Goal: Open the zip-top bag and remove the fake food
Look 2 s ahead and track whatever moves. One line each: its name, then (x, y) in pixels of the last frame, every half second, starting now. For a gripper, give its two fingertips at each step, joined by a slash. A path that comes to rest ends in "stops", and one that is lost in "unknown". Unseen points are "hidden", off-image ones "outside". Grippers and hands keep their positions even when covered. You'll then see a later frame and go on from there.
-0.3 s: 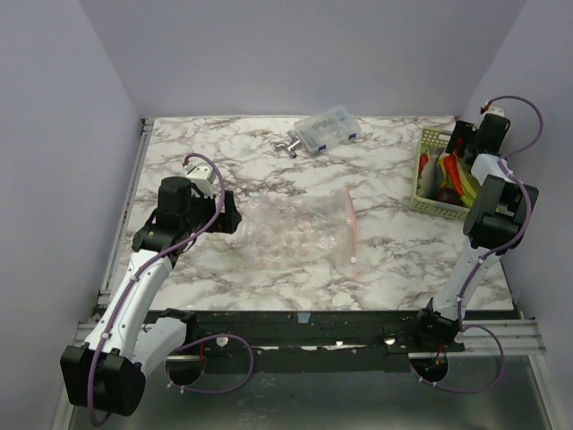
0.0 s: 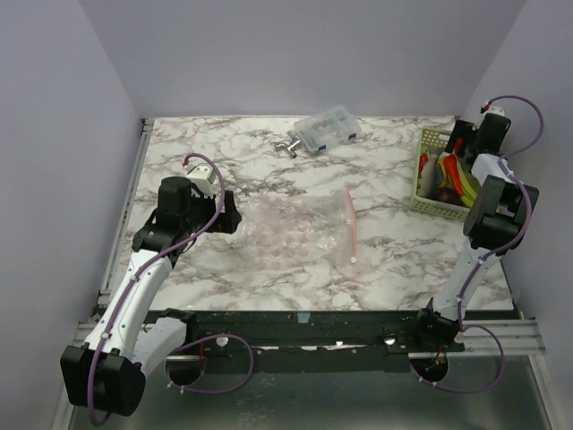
robot's left gripper: (211, 211)/(240, 216) (211, 211)/(240, 216) (210, 212)/(239, 217) (207, 216)/(235, 216) (186, 216)/(218, 219)
robot's right gripper: (451, 145)/(479, 152) (455, 136)/(486, 143) (437, 163)/(470, 162) (418, 177)/(447, 172) (418, 167)/(445, 162)

